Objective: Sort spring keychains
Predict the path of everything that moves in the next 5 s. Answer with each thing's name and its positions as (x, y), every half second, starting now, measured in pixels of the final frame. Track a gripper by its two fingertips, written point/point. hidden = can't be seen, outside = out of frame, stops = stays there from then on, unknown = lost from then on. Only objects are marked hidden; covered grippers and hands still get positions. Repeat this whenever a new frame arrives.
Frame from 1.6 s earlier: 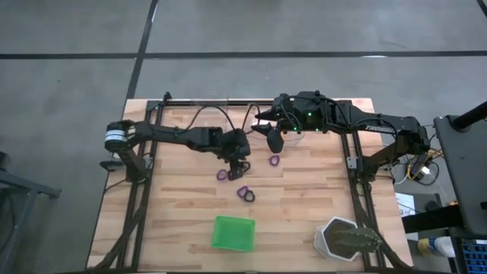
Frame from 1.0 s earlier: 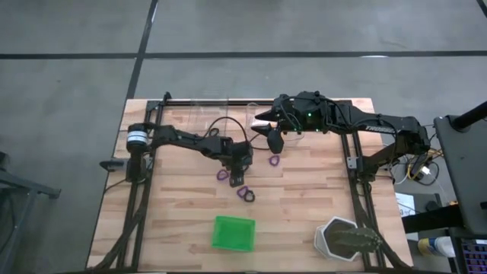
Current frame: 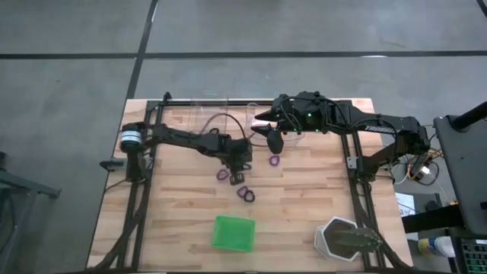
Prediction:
black spring keychain: (247, 167) (236, 147) (226, 128) (213, 121) (213, 131) (213, 131) hidden hidden (213, 131) stops
robot's left gripper: (245, 167)/(245, 167) (236, 148)/(236, 148) (223, 127)/(223, 127) (208, 121)/(208, 121) (208, 131)/(209, 131) (211, 121)/(214, 125) (230, 128)/(232, 134) (241, 159)/(241, 166) (251, 181)/(250, 187) (250, 197)/(248, 203) (251, 196)/(248, 202)

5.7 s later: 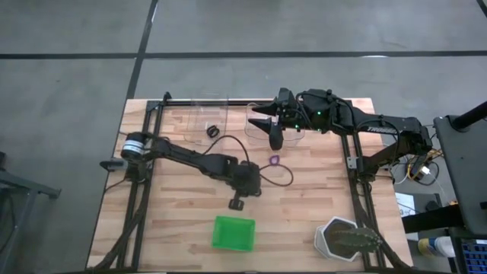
black spring keychain: (256, 193) (254, 172) (244, 142) (225, 116) (212, 123) (209, 127) stops
robot's left gripper: (255, 193)/(255, 193) (256, 179)/(256, 179) (240, 142)/(240, 142) (223, 116)/(223, 116) (208, 117)/(208, 117) (208, 123)/(208, 124) (210, 116)/(213, 119) (218, 108)/(221, 111) (216, 104)/(218, 106) (215, 114)/(216, 116) (215, 125)/(215, 127)
robot's right gripper: (249, 120)/(252, 110) (250, 114)/(253, 104) (251, 113)/(254, 102) (251, 112)/(254, 101) (251, 112)/(254, 102) (251, 112)/(254, 102) (251, 116)/(255, 106) (252, 137)/(255, 128) (249, 162)/(253, 154) (261, 181)/(266, 173) (264, 197)/(269, 189)

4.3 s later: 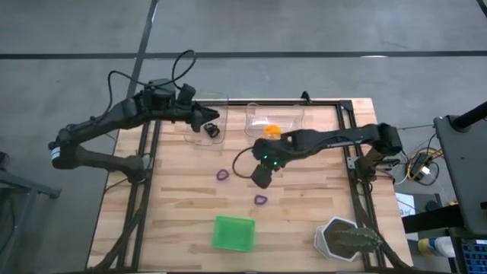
purple spring keychain: (260, 200) hidden hidden hidden hidden (234, 196) (235, 210) hidden hidden hidden hidden
robot's left gripper: (215, 109)/(216, 111) (216, 123)/(217, 125) (213, 125)/(213, 128) (211, 125)/(211, 128) (211, 124)/(211, 127) (211, 124)/(211, 127) (211, 125)/(211, 128) (212, 125)/(212, 129) (211, 126)/(212, 129) (211, 127)/(211, 130) (211, 130)/(212, 134)
robot's right gripper: (256, 174)/(261, 167) (263, 192)/(268, 184) (264, 201)/(269, 193) (263, 199)/(263, 198) (252, 196)/(252, 196) (240, 194)/(240, 194) (243, 207)/(243, 207) (238, 224)/(238, 224) (241, 232)/(241, 232) (238, 236)/(240, 231) (234, 230)/(236, 226)

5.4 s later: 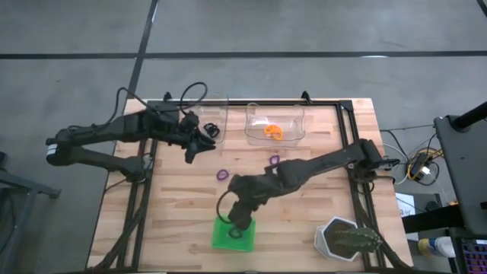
purple spring keychain: (222, 175) (222, 175) (222, 175) (222, 175) (222, 175) (223, 175) (225, 176) (228, 171) (224, 196) (227, 218) (226, 228)
robot's left gripper: (213, 139)/(214, 143) (215, 155)/(216, 159) (219, 167)/(219, 171) (224, 171)/(224, 175) (225, 175)/(225, 179) (226, 177)/(227, 182) (229, 177)/(229, 177) (227, 172)/(227, 172) (221, 197)/(221, 197) (227, 225)/(227, 225) (228, 231)/(228, 232)
robot's right gripper: (231, 216)/(233, 213) (231, 199)/(232, 196) (231, 194)/(232, 191) (231, 192)/(232, 189) (230, 192)/(231, 190) (230, 190)/(231, 188) (229, 189)/(230, 187) (229, 186)/(230, 184) (230, 178)/(231, 175) (234, 157)/(235, 154) (234, 150)/(235, 147)

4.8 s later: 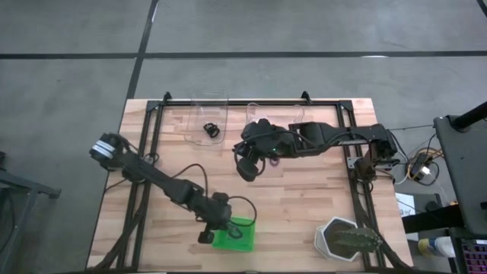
purple spring keychain: (274, 161) hidden hidden hidden hidden hidden hidden hidden hidden hidden (240, 211)
robot's left gripper: (229, 229)/(229, 230) (233, 229)/(232, 234) (234, 209)/(233, 217) (217, 168)/(217, 176) (202, 150)/(202, 158) (201, 149)/(201, 156) stops
robot's right gripper: (234, 151)/(235, 148) (234, 150)/(235, 148) (249, 154)/(250, 151) (261, 159)/(263, 157) (264, 166)/(272, 160) (264, 167)/(271, 161) (266, 169)/(273, 164) (268, 168)/(269, 168) (254, 168)/(254, 168) (238, 185)/(238, 185) (239, 216)/(239, 216)

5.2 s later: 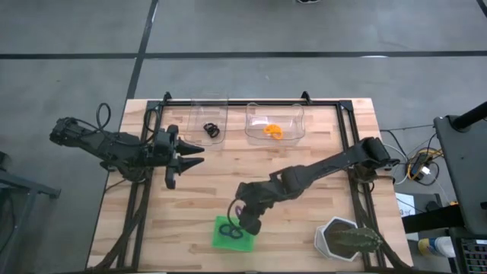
purple spring keychain: (240, 211) (238, 222) (236, 237) stops
robot's left gripper: (201, 146)/(201, 154) (201, 147)/(201, 155) (201, 148)/(201, 155) (200, 147)/(201, 155) (195, 144)/(196, 149) (203, 146)/(203, 146) (219, 154)/(219, 154) (225, 150)/(225, 150) (201, 138)/(201, 138) (169, 126)/(169, 126) (170, 132)/(170, 132)
robot's right gripper: (240, 219)/(240, 219) (239, 229)/(239, 229) (237, 240)/(238, 239) (237, 232)/(239, 226) (234, 181)/(234, 181) (230, 162)/(230, 162) (228, 156)/(228, 156) (227, 156)/(227, 156) (247, 147)/(247, 147) (286, 134)/(286, 134) (298, 140)/(298, 140)

